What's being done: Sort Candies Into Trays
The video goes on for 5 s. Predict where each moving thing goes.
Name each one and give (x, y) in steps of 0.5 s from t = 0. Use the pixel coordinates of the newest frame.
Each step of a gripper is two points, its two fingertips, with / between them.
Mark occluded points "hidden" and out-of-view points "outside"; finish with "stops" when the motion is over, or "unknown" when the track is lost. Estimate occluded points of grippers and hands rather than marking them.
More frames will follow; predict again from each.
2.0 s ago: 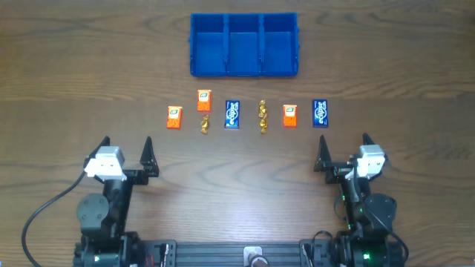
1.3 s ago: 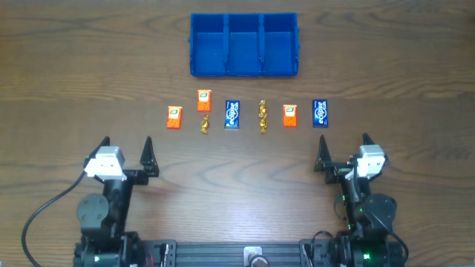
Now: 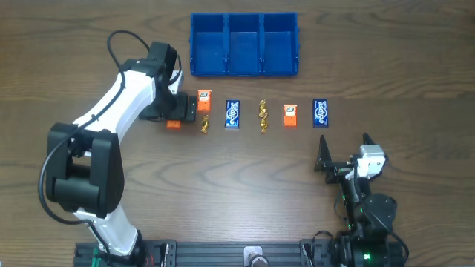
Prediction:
orange Tic Tac box: (174, 117) (174, 117) (174, 117) hidden hidden hidden hidden (207, 56) stops
robot's left gripper: (166, 108)/(198, 111) (165, 113)/(195, 115) (170, 114)/(187, 115) (181, 94)/(191, 94) (212, 28)/(223, 28) (198, 34)/(220, 33) (207, 50)/(235, 50) (195, 99)/(220, 98) (201, 100)/(224, 100) (201, 99)/(220, 99) (212, 91)/(220, 91)

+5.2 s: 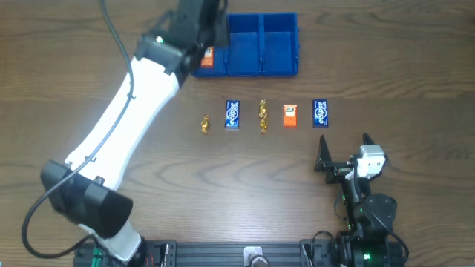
orange Tic Tac box: (289, 116) (289, 116) (289, 116) (289, 116) (289, 116) (291, 116) hidden hidden hidden hidden (214, 60)
robot's left gripper: (214, 20)/(225, 20) (208, 33)/(218, 33) (197, 34)/(231, 33) (293, 97)/(328, 104) (287, 110)/(317, 113) (292, 112)/(303, 113) (283, 66)/(292, 66) (202, 27)/(213, 25) (208, 36)/(219, 35) (196, 30)/(230, 27) (108, 25)/(160, 26)

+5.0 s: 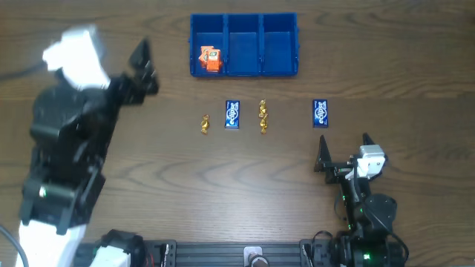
blue Eclipse mint tin: (320, 113) (320, 113) (320, 113) (320, 113) (320, 113) (320, 113) (320, 113) (304, 89) (284, 59) (263, 28) hidden
robot's left gripper: (108, 25)/(160, 26) (93, 122)/(139, 123) (114, 132)/(154, 136) stops
robot's right gripper: (325, 134)/(365, 133) (325, 134)/(365, 133) (325, 134)/(364, 133) (325, 134)/(364, 133) (331, 119)/(374, 119) (313, 110)/(348, 112) (305, 114)/(337, 115) (309, 113)/(337, 114) (316, 114)/(325, 114) (264, 38)/(276, 37) (238, 39)/(249, 39)

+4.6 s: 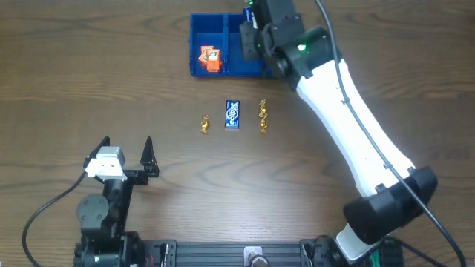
blue Eclipse mint tin: (253, 23) hidden hidden hidden hidden (237, 44) (237, 44) (237, 44) hidden hidden hidden
robot's right gripper: (249, 27)/(262, 26) (237, 42)/(248, 41) (240, 37)/(251, 37) (228, 39)/(263, 38) (207, 95)/(245, 92) (218, 109)/(251, 111) (224, 113)/(243, 114) (229, 113)/(238, 113) (234, 13)/(246, 13) (222, 32)/(257, 29) (204, 77)/(240, 69)

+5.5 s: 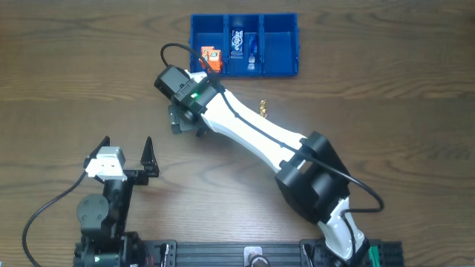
gold-wrapped candy: hidden (205, 124) hidden hidden hidden hidden hidden hidden (279, 61) stops
robot's right gripper: (181, 118)/(217, 113) (188, 123)/(221, 122) (195, 119)/(220, 119) (207, 118)/(210, 118) (221, 96)/(225, 96) (286, 26)/(291, 27) (274, 28)/(285, 29) (264, 57)/(300, 58) (246, 123)/(280, 122) (251, 120)/(284, 122) (258, 120)/(276, 121)

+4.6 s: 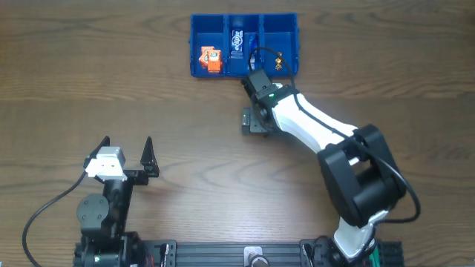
robot's right gripper: (251, 121)/(284, 123) (260, 119)/(274, 120) (264, 121)/(269, 121) (281, 29)/(287, 30) (274, 39)/(279, 39) (260, 48)/(295, 48) (246, 94)/(280, 92) (249, 108)/(281, 110) (251, 102)/(276, 105) (260, 104)/(269, 105) (263, 104)/(267, 104)

